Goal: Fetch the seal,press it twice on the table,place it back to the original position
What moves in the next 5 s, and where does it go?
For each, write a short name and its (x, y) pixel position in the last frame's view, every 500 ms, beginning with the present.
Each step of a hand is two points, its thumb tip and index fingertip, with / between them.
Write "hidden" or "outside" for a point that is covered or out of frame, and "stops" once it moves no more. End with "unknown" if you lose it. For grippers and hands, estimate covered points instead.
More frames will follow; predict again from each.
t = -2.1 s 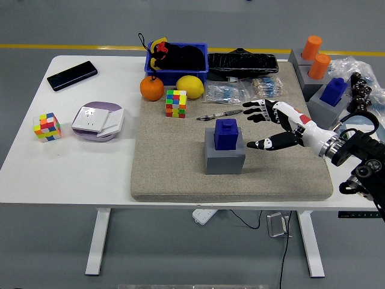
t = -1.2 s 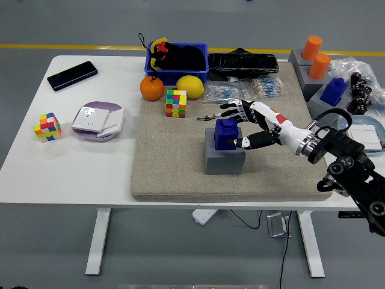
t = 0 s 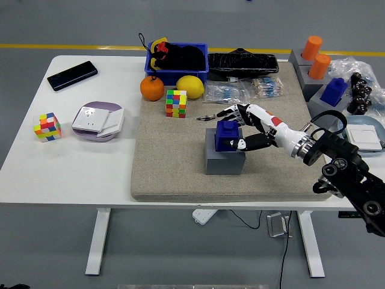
blue square seal: (227, 136) (226, 134) (232, 119) (257, 108) (280, 123) (280, 142) (273, 138) (257, 121) (229, 124) (222, 128) (225, 132)
right robot hand: (223, 142)/(217, 116) (223, 140)/(219, 118) (229, 125)/(226, 103) (254, 113)/(253, 92) (277, 127)/(276, 108) (277, 145)/(276, 127) (271, 142)/(270, 123) (254, 126)/(254, 105) (227, 128)/(225, 107) (220, 133)/(217, 113) (223, 136)/(219, 116)

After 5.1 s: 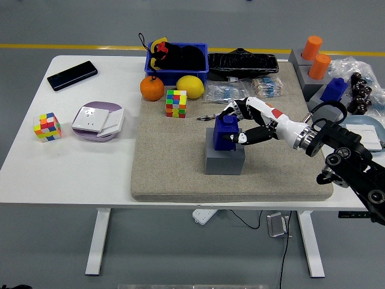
right robot hand: (224, 137)/(220, 117) (223, 137)/(220, 117) (225, 136)/(223, 116) (227, 135)/(225, 116) (227, 138)/(224, 118) (225, 140)/(221, 120) (224, 142)/(220, 122) (223, 144)/(218, 113) (230, 141)/(225, 102) (282, 121)/(284, 88) (357, 107)/(359, 83)

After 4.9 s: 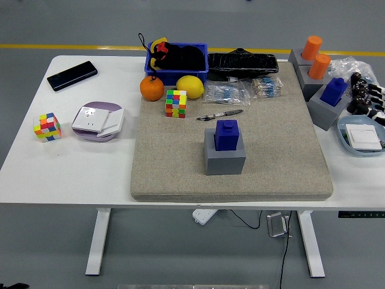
robot's right hand: (371, 92) outside outside outside outside outside outside outside stops

